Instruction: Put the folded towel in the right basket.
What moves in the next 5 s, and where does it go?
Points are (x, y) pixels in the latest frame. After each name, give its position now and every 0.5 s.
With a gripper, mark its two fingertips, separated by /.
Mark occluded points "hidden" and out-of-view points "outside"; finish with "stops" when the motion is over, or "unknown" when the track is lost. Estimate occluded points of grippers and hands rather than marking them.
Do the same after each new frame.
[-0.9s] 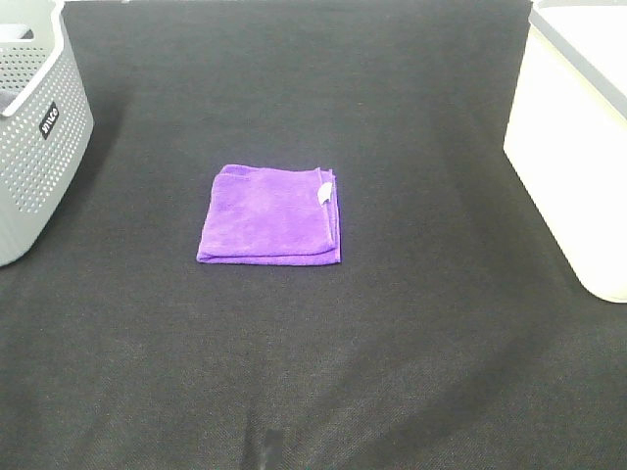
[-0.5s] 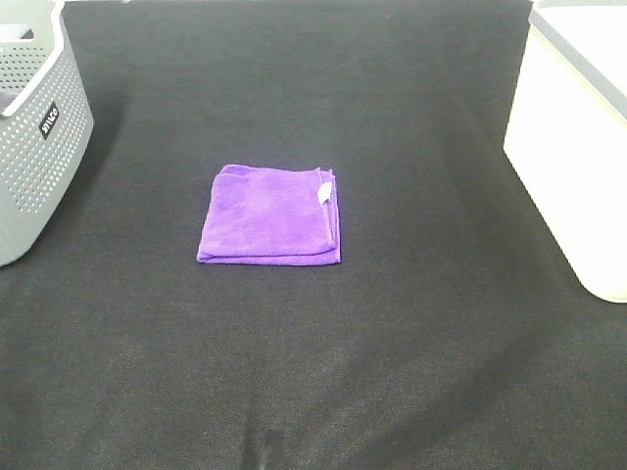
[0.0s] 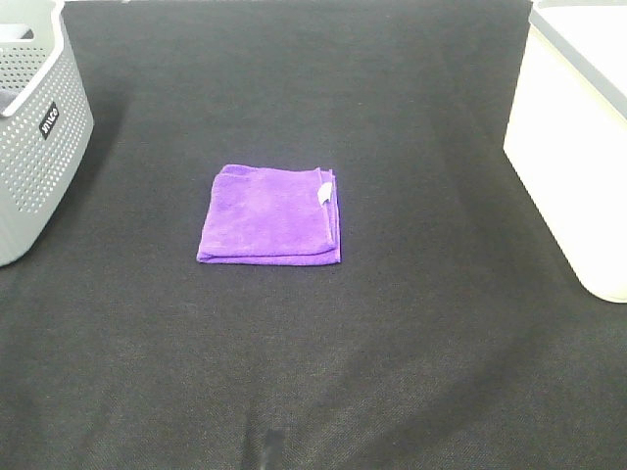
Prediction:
black robot gripper: outside outside outside outside outside outside outside (344, 62)/(424, 92) (279, 148)/(344, 177) (299, 202)/(362, 220) (293, 212)/(333, 222)

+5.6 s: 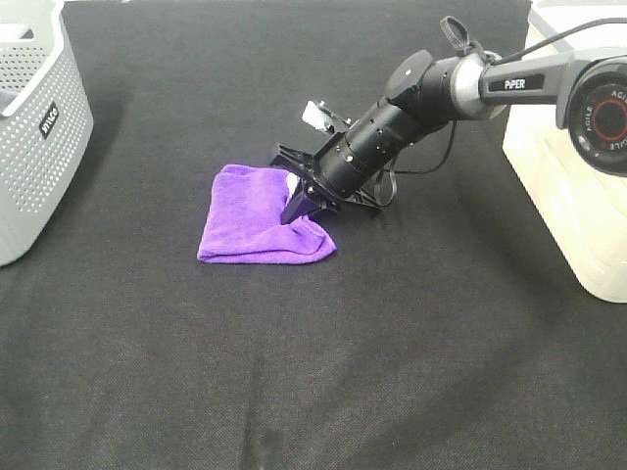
folded purple towel: (265, 216) (400, 87) (521, 29) (617, 76) hidden hidden hidden hidden hidden hidden hidden

